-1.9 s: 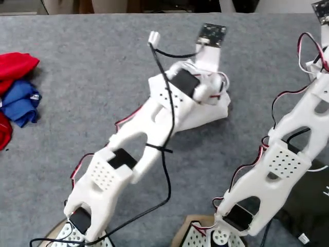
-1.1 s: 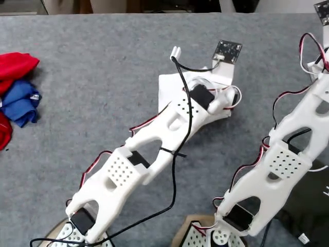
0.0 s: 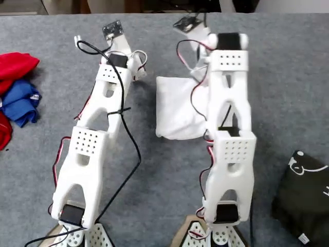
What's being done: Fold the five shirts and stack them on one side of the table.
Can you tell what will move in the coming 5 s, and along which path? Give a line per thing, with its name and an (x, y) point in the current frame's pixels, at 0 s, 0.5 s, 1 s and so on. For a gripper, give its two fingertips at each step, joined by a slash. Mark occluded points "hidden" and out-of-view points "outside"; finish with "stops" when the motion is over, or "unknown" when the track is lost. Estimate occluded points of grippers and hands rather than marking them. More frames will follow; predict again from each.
left gripper: (135, 83)/(126, 85) (135, 83)/(126, 85) (135, 83)/(126, 85) (135, 83)/(126, 85) (135, 84)/(126, 86) (135, 84)/(126, 86) (137, 83)/(128, 85) (154, 86)/(143, 87) (164, 93)/(156, 93) (158, 95)/(153, 95) (163, 99)/(155, 98)
right gripper: (204, 93)/(213, 88) (199, 103)/(210, 98) (210, 105)/(221, 100) (219, 107)/(229, 103) (216, 111)/(227, 107) (219, 120)/(230, 116) (229, 124)/(239, 119) (236, 109)/(246, 105) (227, 111)/(237, 107) (224, 109)/(234, 105) (228, 99)/(237, 95)

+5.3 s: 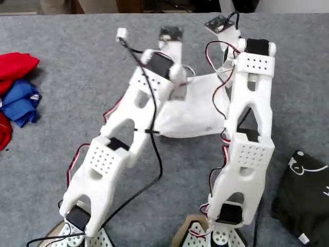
white shirt: (191, 106) (191, 108) (191, 107) (190, 107) (190, 107) (191, 107) (192, 107) (204, 107) (209, 100) (199, 96) (184, 97)
left gripper: (177, 107)/(162, 105) (167, 121)/(158, 121) (165, 122)/(158, 122) (165, 86)/(147, 90) (163, 92)/(147, 95) (159, 93)/(151, 95) (158, 94)/(154, 96) (174, 93)/(170, 94) (177, 86)/(173, 87) (163, 82)/(159, 83) (148, 82)/(144, 83)
right gripper: (227, 91)/(236, 87) (218, 101)/(227, 97) (222, 94)/(231, 90) (229, 93)/(239, 89) (222, 119)/(236, 116) (218, 122)/(229, 119) (219, 123)/(226, 122) (236, 123)/(241, 121) (247, 120)/(251, 119) (238, 116)/(242, 115) (223, 111)/(227, 110)

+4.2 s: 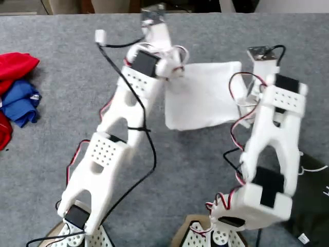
white shirt: (207, 96) (193, 96) (178, 97) (164, 97) (158, 97) (152, 97) stops
left gripper: (172, 81)/(168, 82) (157, 82)/(153, 83) (142, 83)/(138, 84) (127, 83)/(123, 84) (122, 84)/(118, 85) (117, 85)/(113, 86) stops
right gripper: (247, 118)/(251, 117) (232, 114)/(236, 113) (217, 110)/(221, 108) (203, 105)/(207, 104) (193, 105)/(198, 103) (184, 104)/(189, 103) (182, 95)/(194, 93) (177, 100)/(190, 98) (172, 105)/(185, 101) (175, 104)/(188, 101) (172, 110)/(183, 107)

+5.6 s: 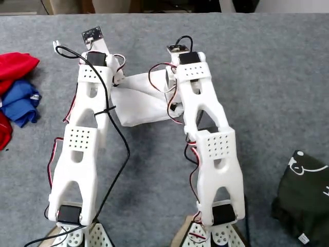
white shirt: (151, 97) (194, 100) (236, 103) (293, 142) (315, 181) (315, 191) (312, 193) (309, 195) stops
left gripper: (116, 85)/(112, 86) (157, 86)/(153, 87) (198, 86)/(193, 87) (262, 124)/(258, 125) (300, 165)/(296, 165) (305, 168)/(297, 170) (302, 156)/(288, 160) (300, 149)/(283, 154) outside outside outside
right gripper: (173, 109)/(178, 107) (224, 109)/(229, 108) (276, 109)/(280, 109) outside outside outside outside outside outside (190, 126)/(198, 121) (182, 117)/(191, 112)

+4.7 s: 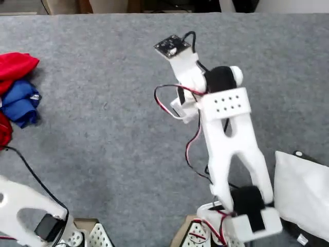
red shirt: (8, 90) (9, 91) (9, 91) (6, 98) (63, 112) (88, 126) (98, 131) (99, 132) (125, 123) (178, 113) (179, 114)
left gripper: outside outside outside outside (108, 111)/(103, 108) (131, 148)/(110, 137) (90, 152)/(70, 152) (5, 134)/(0, 157) (13, 139)/(0, 155) (38, 129)/(14, 146) (46, 135)/(23, 150)
right gripper: (182, 119)/(191, 115) (182, 115)/(190, 111) (182, 114)/(190, 110) (181, 117)/(191, 112) (200, 114)/(212, 110) (177, 109)/(188, 104) (143, 118)/(151, 113) (102, 136)/(106, 133) (152, 105)/(156, 103) (221, 105)/(225, 103) (195, 93)/(205, 89)

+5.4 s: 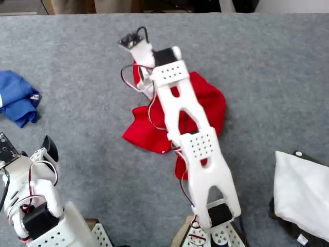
red shirt: (179, 114) (178, 115) (136, 126) (130, 125) (153, 114) (200, 114) (220, 118) (226, 120) (232, 121) (228, 124) (217, 126)
left gripper: (47, 135)/(24, 151) (49, 137)/(26, 153) (40, 142)/(29, 150) (32, 143)/(26, 151) (28, 143)/(21, 156) (61, 130)/(40, 142) (109, 105)/(90, 108) (154, 108)/(139, 110) (187, 111)/(178, 112) (169, 114)/(164, 114) (150, 116)/(145, 116)
right gripper: (152, 103)/(161, 97) (152, 99)/(157, 96) (104, 107)/(108, 104) (127, 99)/(131, 96) (204, 77)/(208, 75) (260, 107)/(264, 107) (289, 116)/(294, 117) (299, 115)/(303, 115) (309, 114)/(313, 115) (307, 111)/(311, 111) (297, 103)/(301, 103)

